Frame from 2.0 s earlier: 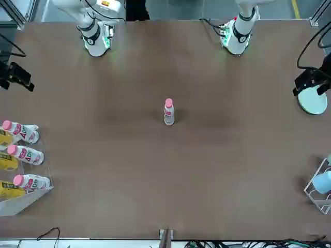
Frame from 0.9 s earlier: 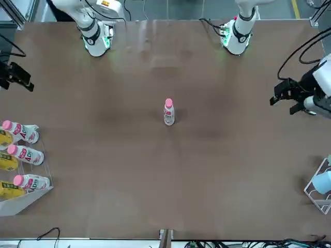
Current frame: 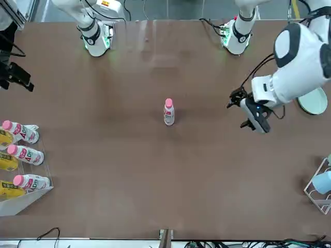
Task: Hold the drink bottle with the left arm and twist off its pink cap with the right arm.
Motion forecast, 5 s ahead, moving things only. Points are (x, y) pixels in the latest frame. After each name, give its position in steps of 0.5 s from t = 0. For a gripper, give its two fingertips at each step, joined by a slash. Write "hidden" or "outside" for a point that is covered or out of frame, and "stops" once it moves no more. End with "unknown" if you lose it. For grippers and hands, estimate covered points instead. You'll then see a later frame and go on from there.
left gripper: (7, 89)/(33, 91) (7, 89)/(32, 91) (2, 89)/(27, 91) (1, 89)/(26, 92) (4, 89)/(30, 92) (12, 88)/(37, 90) (28, 91)/(53, 91) (47, 94)/(70, 94) (70, 101)/(93, 101) (88, 106)/(109, 105) (99, 109)/(119, 105)
right gripper: (228, 107)/(241, 127) (204, 109)/(217, 127) (193, 107)/(205, 125) (187, 105)/(197, 123) (185, 107)/(195, 125) (185, 109)/(194, 127) (184, 107)/(193, 126) (187, 110)/(195, 129) (186, 110)/(194, 129) (187, 111)/(195, 130) (184, 107)/(191, 127)

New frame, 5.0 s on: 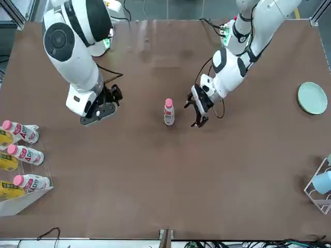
left gripper: (99, 109)/(119, 105) (99, 110)/(119, 106) (100, 111)/(120, 106) (111, 112)/(130, 106) (128, 111)/(146, 103) (136, 112)/(154, 102) (147, 106)/(165, 97) (152, 105)/(171, 97) (154, 109)/(173, 100) (155, 109)/(175, 101) (157, 109)/(175, 101)
right gripper: (184, 107)/(191, 127) (180, 105)/(186, 124) (175, 103)/(181, 121) (173, 102)/(178, 119) (172, 102)/(177, 119) (170, 101)/(175, 117) (169, 103)/(173, 119) (168, 104)/(172, 119) (167, 104)/(171, 119) (166, 106)/(171, 120) (166, 107)/(170, 121)

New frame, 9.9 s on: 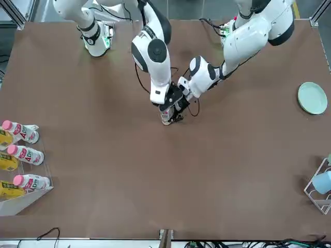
left gripper: (162, 107)/(170, 103) (162, 107)/(170, 102) (162, 108)/(170, 102) (162, 108)/(169, 102) (162, 109)/(169, 102) (163, 109)/(169, 101) (163, 110)/(169, 101) (163, 110)/(169, 101) (156, 115)/(162, 106) (139, 129)/(145, 121) (129, 140)/(136, 131)

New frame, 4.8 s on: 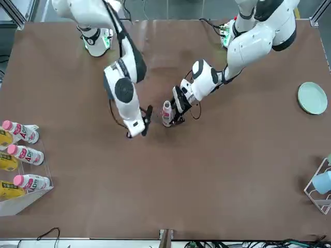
left gripper: (129, 138)/(136, 130) (128, 142)/(136, 134) (126, 145)/(136, 133) (116, 142)/(128, 130) (93, 124)/(108, 112) (62, 104)/(81, 97) (36, 92)/(59, 91) (28, 88)/(53, 86) (27, 88)/(52, 87) (27, 88)/(52, 87) (22, 89)/(48, 88)
right gripper: (166, 112)/(170, 123) (169, 112)/(175, 128) (172, 114)/(178, 131) (178, 118)/(185, 135) (179, 116)/(187, 134) (180, 116)/(190, 132) (186, 121)/(200, 134) (193, 128)/(211, 137) (214, 134)/(235, 138) (227, 136)/(249, 138) (240, 138)/(262, 138)

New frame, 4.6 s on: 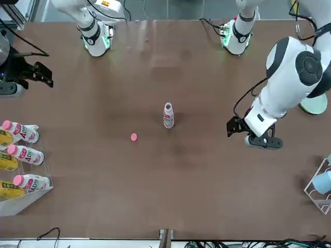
left gripper: (27, 88)/(52, 87) (21, 89)/(47, 89) (16, 90)/(42, 90) (11, 91)/(37, 92) (9, 93)/(35, 94) (9, 94)/(35, 94) (8, 95)/(35, 96) (5, 96)/(32, 97) (3, 99)/(29, 100) (6, 101)/(31, 103) (6, 96)/(29, 99)
right gripper: (229, 136)/(251, 137) (242, 139)/(265, 139) (256, 141)/(279, 140) (268, 138)/(291, 136) (273, 116)/(297, 114) (279, 100)/(304, 97) (288, 103)/(313, 98) (293, 103)/(319, 98) (294, 101)/(320, 97) stops

